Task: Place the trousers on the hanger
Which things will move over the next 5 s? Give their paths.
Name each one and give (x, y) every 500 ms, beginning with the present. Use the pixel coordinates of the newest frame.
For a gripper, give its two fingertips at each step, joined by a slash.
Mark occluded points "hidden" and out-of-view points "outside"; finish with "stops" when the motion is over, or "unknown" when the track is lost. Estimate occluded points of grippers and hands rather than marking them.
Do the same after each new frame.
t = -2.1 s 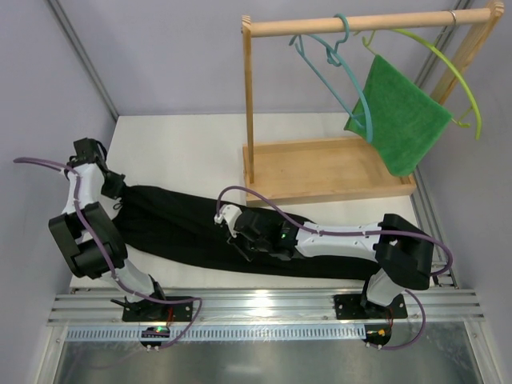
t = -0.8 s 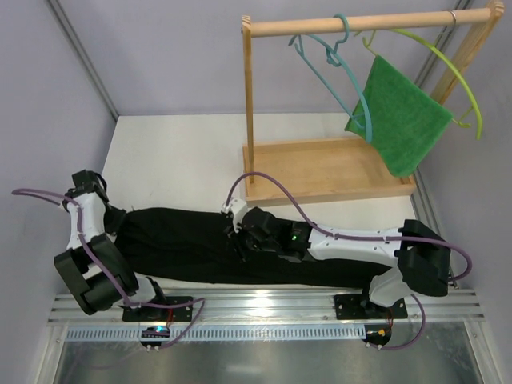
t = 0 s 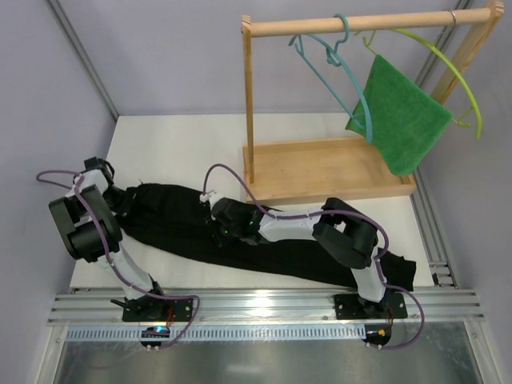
robot's left gripper: (138, 214)/(138, 214) (133, 204)/(133, 204) (128, 204)/(128, 204) (131, 234)/(131, 234) (135, 243)/(135, 243) (133, 237)/(133, 236) (133, 236)/(133, 236) (133, 236)/(133, 236) (133, 236)/(133, 235) (132, 235)/(132, 235) (124, 229)/(124, 229)
robot's right gripper: (212, 241)/(217, 237) (183, 231)/(185, 228) (178, 240)/(180, 238) (179, 236)/(181, 235) (190, 242)/(195, 238) (207, 243)/(210, 237) (214, 242)/(218, 236) (216, 237)/(220, 231) (220, 241)/(222, 238) (229, 241)/(229, 241) (226, 258)/(226, 258)

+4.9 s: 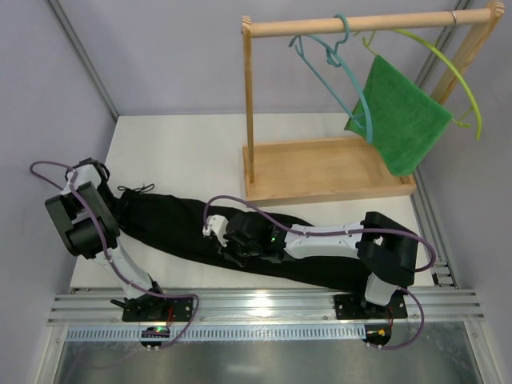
black trousers: (245, 242) (245, 242) (245, 242) (245, 243) (243, 243) (243, 243) (245, 243) (247, 241) (249, 235) (248, 230) (251, 231)
robot's left gripper: (126, 228)/(126, 228) (119, 234)/(120, 232) (97, 210)/(102, 203) (137, 215)/(141, 210) (122, 235)/(126, 231) (111, 221)/(118, 211) (165, 218)/(174, 209) (171, 234)/(180, 224) (165, 233)/(174, 224) (149, 189)/(159, 180) (137, 221)/(145, 212)
robot's right gripper: (226, 257)/(226, 257) (224, 263)/(227, 258) (234, 255)/(239, 249) (269, 262)/(275, 260) (293, 253)/(301, 253) (313, 231)/(323, 234) (355, 247)/(364, 254) (359, 254)/(366, 261) (362, 226)/(369, 233) (374, 209)/(381, 217) (377, 219)/(390, 233)

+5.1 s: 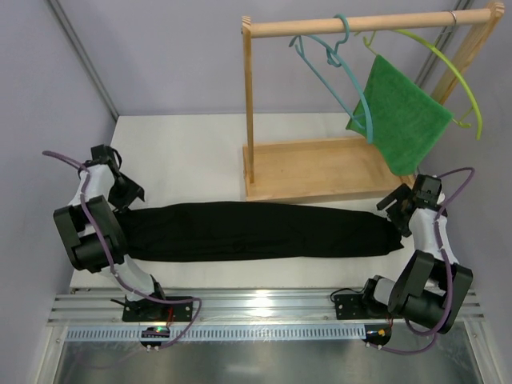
black trousers: (251, 231) (251, 231) (251, 231) (251, 231) (251, 231) (250, 231) (244, 232) stops
teal plastic hanger: (337, 76) (337, 76) (337, 76) (337, 76) (337, 76) (337, 76) (337, 76) (337, 76) (322, 77) (313, 81) (322, 80)
robot's left gripper: (134, 211)/(143, 201) (130, 198)/(139, 187) (127, 221)/(134, 210) (120, 199)/(127, 186) (134, 206)/(141, 193) (134, 206)/(141, 193) (134, 204)/(141, 192) (145, 198)/(153, 187) (167, 195)/(177, 185) (215, 197)/(227, 192) (262, 226)/(277, 226)
robot's right gripper: (380, 210)/(395, 227) (383, 221)/(390, 230) (379, 213)/(392, 229) (386, 214)/(399, 238) (393, 221)/(402, 246) (392, 230)/(393, 233) (383, 213)/(383, 213) (352, 213)/(352, 213) (298, 219)/(304, 220) (310, 202)/(331, 211) (377, 218)/(391, 236)

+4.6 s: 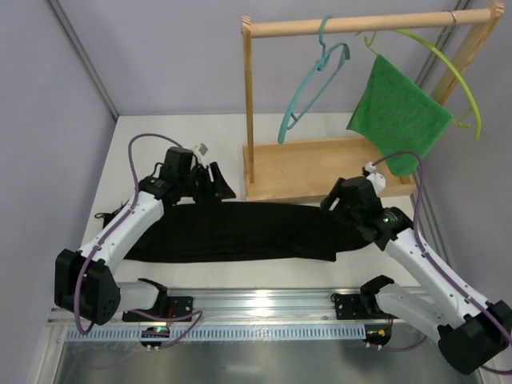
black trousers: (239, 232) (242, 232) (242, 232) (242, 232) (242, 232) (242, 232) (242, 232) (242, 232) (240, 232) (234, 232) (227, 232)
teal plastic hanger: (314, 82) (324, 79) (324, 77) (324, 75) (322, 78) (316, 78) (311, 79) (311, 80) (314, 80) (319, 80) (322, 80)
robot's left gripper: (222, 200)/(235, 195) (263, 228)/(278, 227) (272, 235)/(288, 236) (273, 227)/(289, 230) (276, 228)/(288, 232) (280, 229)/(280, 229) (269, 212)/(274, 212) (259, 221)/(273, 221) (248, 213)/(262, 212) (237, 217)/(250, 214) (237, 219)/(250, 215)
robot's right gripper: (322, 204)/(341, 215) (384, 218)/(397, 237) (382, 223)/(391, 243) (387, 225)/(394, 239) (389, 225)/(396, 238) (390, 225)/(397, 239) (391, 224)/(400, 241) (392, 227)/(398, 238) (398, 212)/(398, 212) (348, 204)/(348, 204) (283, 233)/(287, 232)

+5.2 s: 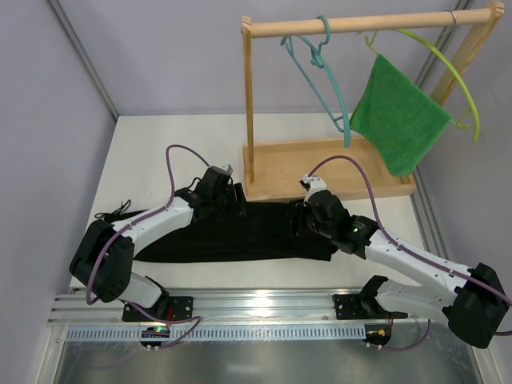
robot's left gripper: (239, 219)/(251, 215) (245, 216)/(257, 213) (233, 217)/(246, 212) (238, 224)/(249, 220) (248, 218)/(259, 214) (254, 214)/(265, 211) (204, 207)/(215, 199) (192, 210)/(203, 201) (193, 212)/(204, 203) stops
robot's right gripper: (282, 225)/(295, 222) (298, 224)/(310, 225) (303, 224)/(303, 224) (279, 225)/(280, 225) (268, 223)/(278, 223) (273, 222)/(289, 222) (258, 225)/(276, 221) (259, 220)/(274, 216) (274, 222)/(289, 219) (279, 221)/(285, 220) (274, 222)/(274, 222)

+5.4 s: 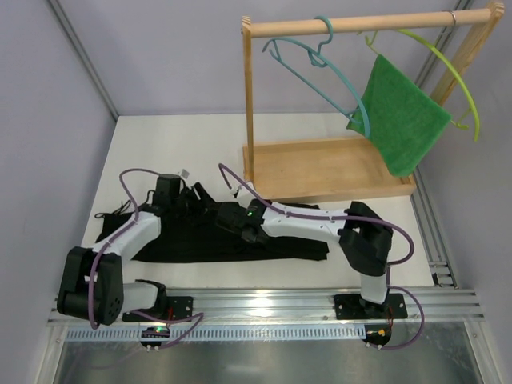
black trousers: (218, 233) (218, 233) (218, 233) (217, 233) (216, 233) (215, 234) (214, 234) (214, 234) (216, 234) (225, 234) (234, 234)
robot's left gripper: (214, 217)/(223, 209) (254, 219)/(262, 216) (258, 228)/(267, 228) (243, 230)/(255, 230) (257, 232)/(257, 232) (255, 233)/(256, 233) (253, 232)/(253, 232) (235, 231)/(241, 228) (200, 217)/(209, 212) (175, 213)/(187, 207) (134, 221)/(147, 210)
robot's right gripper: (270, 225)/(270, 225) (275, 230)/(275, 230) (276, 226)/(276, 226) (271, 232)/(271, 232) (261, 236)/(261, 236) (248, 244)/(259, 242) (253, 241)/(260, 241) (254, 241)/(262, 241) (255, 240)/(263, 240) (297, 240)/(297, 240) (346, 231)/(346, 231)

